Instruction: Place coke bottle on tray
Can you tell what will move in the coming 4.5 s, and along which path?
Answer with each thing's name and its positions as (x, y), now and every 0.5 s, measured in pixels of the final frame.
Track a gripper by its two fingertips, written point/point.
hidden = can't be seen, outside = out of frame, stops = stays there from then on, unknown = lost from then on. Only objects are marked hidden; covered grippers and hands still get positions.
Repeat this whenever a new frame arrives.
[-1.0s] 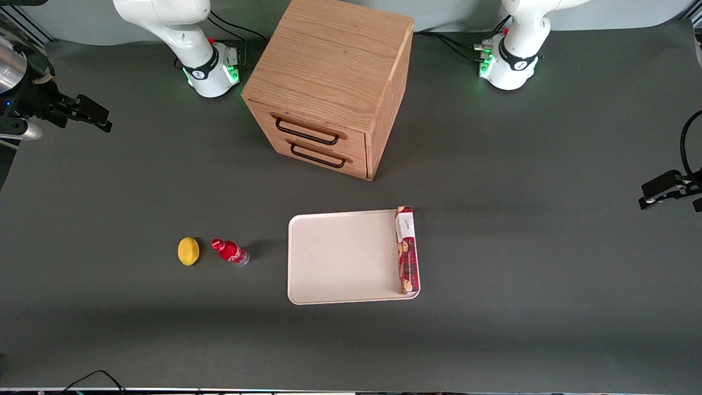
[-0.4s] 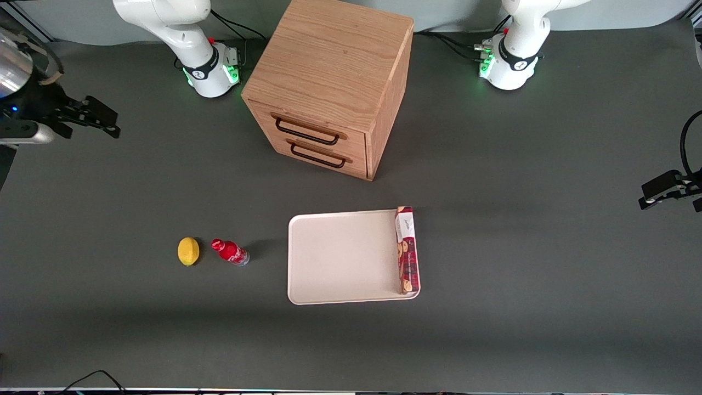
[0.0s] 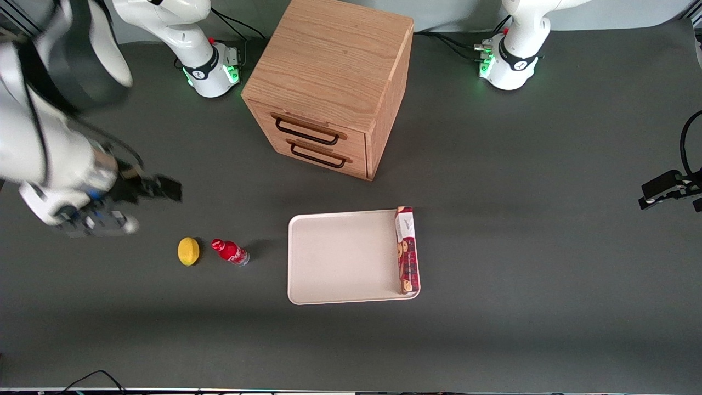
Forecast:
red coke bottle: (231, 252) (231, 252) (231, 252) (223, 242) (216, 232) (237, 232) (287, 242) (301, 246) stops
gripper: (137, 198)/(177, 196) (198, 253)/(231, 255) (208, 246)/(240, 248) (217, 243)/(228, 243) (207, 239)/(219, 239) (210, 200)/(224, 200) (276, 225)/(288, 228) (293, 234)/(305, 238) (215, 202)/(254, 211) (73, 116)/(117, 123)

